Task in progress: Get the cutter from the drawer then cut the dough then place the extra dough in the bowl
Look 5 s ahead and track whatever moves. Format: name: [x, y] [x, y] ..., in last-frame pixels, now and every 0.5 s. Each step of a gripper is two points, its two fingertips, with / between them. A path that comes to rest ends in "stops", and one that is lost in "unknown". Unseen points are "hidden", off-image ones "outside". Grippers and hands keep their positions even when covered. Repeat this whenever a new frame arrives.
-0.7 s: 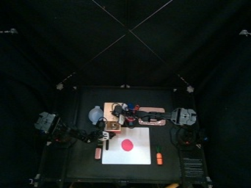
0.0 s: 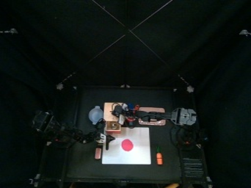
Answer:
left gripper: [115, 138]/[115, 139] [111, 132]/[110, 133] [106, 127]/[106, 128] [104, 124]/[104, 125] [104, 123]/[104, 126] [103, 121]/[103, 129] [103, 117]/[103, 133] [103, 120]/[103, 130] [103, 123]/[103, 127] stops
right gripper: [120, 117]/[120, 119] [120, 120]/[119, 122] [119, 123]/[119, 125] [118, 125]/[118, 127] [117, 125]/[117, 127] [116, 125]/[116, 127] [115, 123]/[115, 128] [115, 124]/[115, 128] [114, 125]/[114, 128] [114, 124]/[114, 127] [115, 122]/[115, 125]

